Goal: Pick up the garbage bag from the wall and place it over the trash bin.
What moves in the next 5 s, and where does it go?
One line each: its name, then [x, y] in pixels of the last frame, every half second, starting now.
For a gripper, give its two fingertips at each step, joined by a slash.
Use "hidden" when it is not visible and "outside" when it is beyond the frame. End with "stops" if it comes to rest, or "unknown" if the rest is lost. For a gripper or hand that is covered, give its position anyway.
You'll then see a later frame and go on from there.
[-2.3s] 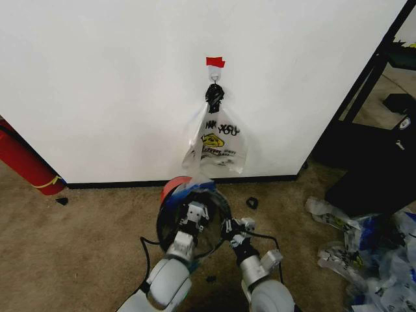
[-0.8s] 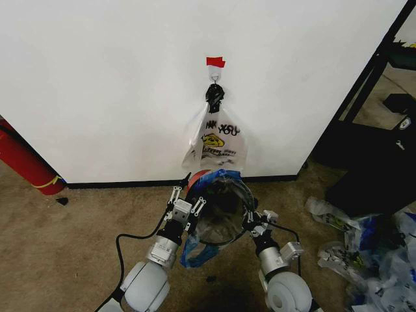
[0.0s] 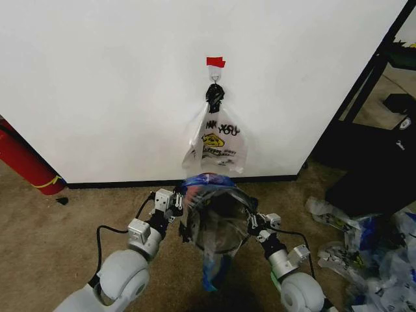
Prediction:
red trash bin with black rim: [215, 214] [214, 212] [224, 201] [237, 195] [244, 194] [244, 193] [243, 192] [238, 192] [231, 191] [235, 190] [242, 188]
clear plastic bag with blue handles: [216, 220] [216, 224] [225, 209] [237, 200] [243, 198] [242, 197] [240, 197] [234, 196] [229, 194] [229, 193] [237, 190]
robot's left gripper: [184, 182]/[184, 182] [186, 189]/[186, 189] [178, 180]/[190, 183] [185, 204]/[209, 212] [193, 224]/[218, 235] [201, 227]/[214, 233] [204, 231]/[204, 231] [200, 234]/[200, 234] [182, 222]/[182, 222] [182, 220]/[187, 223] [197, 219]/[213, 235]
robot's right gripper: [245, 202]/[244, 202] [243, 202]/[243, 202] [251, 198]/[251, 198] [264, 199]/[264, 199] [268, 199]/[268, 199] [268, 198]/[268, 198] [269, 197]/[269, 197] [263, 197]/[263, 197] [256, 197]/[256, 197] [258, 196]/[258, 196] [264, 195]/[264, 195]

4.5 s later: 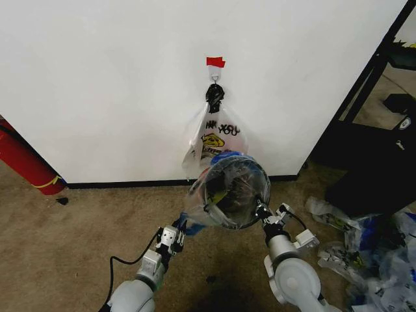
red trash bin with black rim: [235, 190] [242, 188] [236, 191] [231, 193] [227, 195] [222, 199] [218, 205] [216, 205] [210, 212] [210, 209] [207, 208]
clear plastic bag with blue handles: [229, 193] [237, 190] [232, 192] [228, 193] [225, 194] [220, 198] [216, 204] [213, 204] [208, 210] [209, 209] [206, 211]
robot's left gripper: [182, 220]/[187, 223] [197, 219]/[213, 235] [215, 211]/[234, 215] [230, 207]/[233, 208] [227, 203]/[227, 203] [217, 197]/[217, 197] [212, 191]/[212, 191] [222, 194]/[222, 194] [215, 190]/[215, 190] [210, 206]/[210, 206] [202, 219]/[202, 219]
robot's right gripper: [258, 196]/[258, 196] [264, 195]/[264, 195] [260, 196]/[260, 196] [259, 195]/[259, 195] [254, 195]/[254, 195] [250, 198]/[250, 198] [244, 204]/[243, 204] [245, 203]/[245, 203] [237, 209]/[237, 209] [240, 203]/[240, 203] [236, 203]/[235, 203]

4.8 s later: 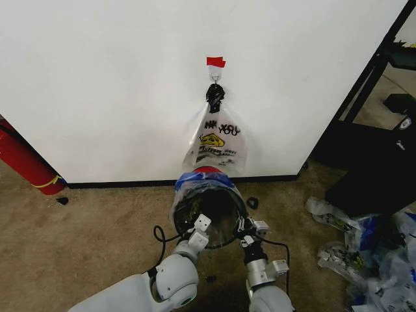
red trash bin with black rim: [209, 208] [203, 208] [197, 209] [201, 208] [217, 201] [229, 198] [227, 202] [220, 207] [224, 204] stops
clear plastic bag with blue handles: [209, 210] [203, 212] [196, 213] [201, 210] [216, 202] [225, 198] [224, 202] [217, 206] [221, 204] [224, 205] [222, 209]
robot's left gripper: [200, 217]/[200, 217] [203, 214]/[203, 214] [198, 201]/[198, 201] [213, 209]/[213, 209] [211, 214]/[212, 214] [178, 206]/[191, 215] [160, 209]/[182, 224] [161, 206]/[181, 221] [173, 201]/[191, 220] [176, 201]/[188, 226] [180, 212]/[189, 238]
robot's right gripper: [238, 203]/[238, 203] [232, 203]/[232, 203] [226, 204]/[226, 204] [231, 203]/[231, 203] [242, 203]/[242, 203] [254, 205]/[254, 204] [252, 207]/[252, 207] [242, 213]/[242, 213] [246, 210]/[246, 210] [250, 211]/[250, 211] [248, 213]/[248, 213]

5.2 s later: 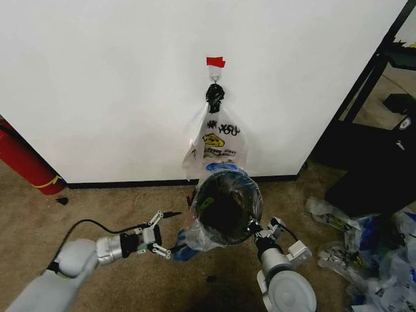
red trash bin with black rim: [226, 207] [223, 211] [220, 224] [217, 234] [214, 237] [211, 240] [209, 236] [208, 232] [211, 225] [213, 220] [208, 216]
clear plastic bag with blue handles: [222, 211] [219, 216] [219, 225] [216, 235] [213, 238] [210, 240] [208, 238] [206, 235] [208, 228] [210, 223] [207, 214]
robot's left gripper: [180, 214]/[186, 243] [175, 211]/[182, 239] [148, 163]/[165, 183] [171, 168]/[183, 190] [179, 182]/[189, 205] [170, 183]/[180, 203] [173, 181]/[184, 202] [166, 171]/[181, 189] [182, 169]/[207, 184] [189, 179]/[214, 196] [190, 182]/[215, 199]
robot's right gripper: [249, 213]/[249, 213] [247, 214]/[247, 214] [246, 225]/[246, 225] [243, 224]/[243, 224] [239, 220]/[239, 220] [235, 222]/[235, 222] [230, 221]/[229, 221] [231, 226]/[231, 226] [233, 224]/[233, 224] [237, 224]/[236, 223] [242, 222]/[232, 215]

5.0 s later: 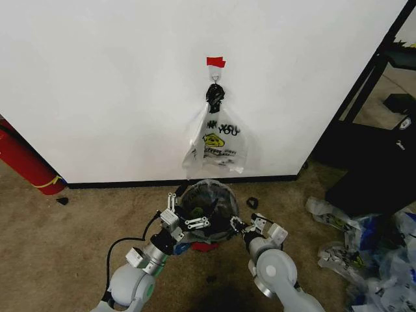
robot's left gripper: [190, 182]/[215, 199] [188, 184]/[214, 200] [188, 190]/[214, 206] [186, 193]/[211, 207] [183, 193]/[209, 206] [135, 164]/[167, 167] [140, 165]/[169, 168] [131, 169]/[161, 171] [128, 170]/[158, 172] [129, 168]/[159, 171] [123, 169]/[154, 171]
robot's right gripper: [242, 222]/[232, 215] [252, 212]/[233, 203] [251, 223]/[235, 210] [243, 227]/[231, 208] [246, 211]/[230, 199] [298, 185]/[263, 192] [322, 199]/[284, 199] [325, 198]/[287, 198] [327, 197]/[288, 196] [328, 196]/[289, 196] [322, 196]/[284, 196]

